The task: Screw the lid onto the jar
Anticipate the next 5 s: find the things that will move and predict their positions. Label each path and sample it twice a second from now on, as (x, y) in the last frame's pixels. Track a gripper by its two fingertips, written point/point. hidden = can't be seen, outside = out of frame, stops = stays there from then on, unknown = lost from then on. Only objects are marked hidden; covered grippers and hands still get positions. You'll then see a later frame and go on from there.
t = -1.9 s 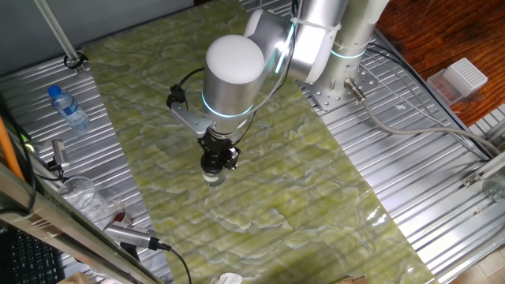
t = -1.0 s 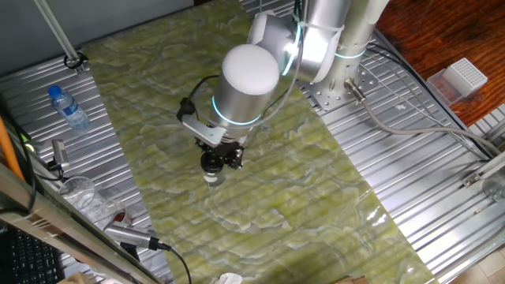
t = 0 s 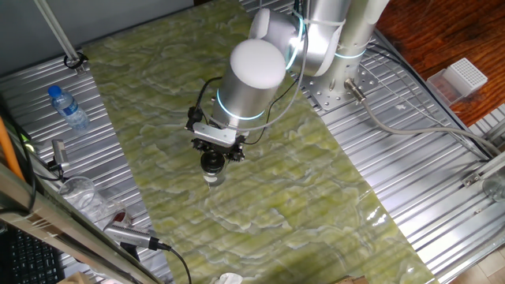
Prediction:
gripper: (229, 160)/(202, 152) (227, 160)/(200, 153) (227, 160)/(199, 154) (225, 161)/(201, 154) (223, 161)/(203, 155) (222, 163)/(204, 154) (221, 165)/(205, 152) stops

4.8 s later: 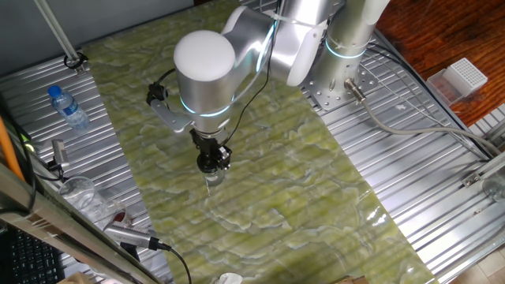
gripper: (219, 166)/(204, 151) (219, 167)/(205, 152) (218, 167)/(206, 152) (217, 169)/(208, 151) (214, 169)/(210, 150) (214, 167)/(210, 149) (217, 168)/(210, 147) (221, 169)/(207, 140) (223, 164)/(203, 137) (222, 159)/(203, 140) (226, 164)/(200, 142)

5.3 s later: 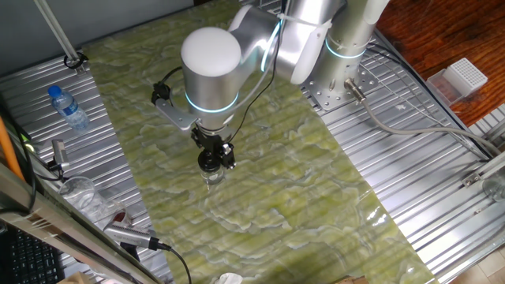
gripper: (225, 166)/(201, 146) (223, 166)/(203, 147) (222, 167)/(204, 148) (220, 165)/(206, 150) (220, 165)/(206, 150) (221, 164)/(207, 150) (222, 168)/(204, 149) (220, 167)/(206, 151) (219, 168)/(206, 151) (217, 168)/(207, 150) (215, 169)/(209, 150)

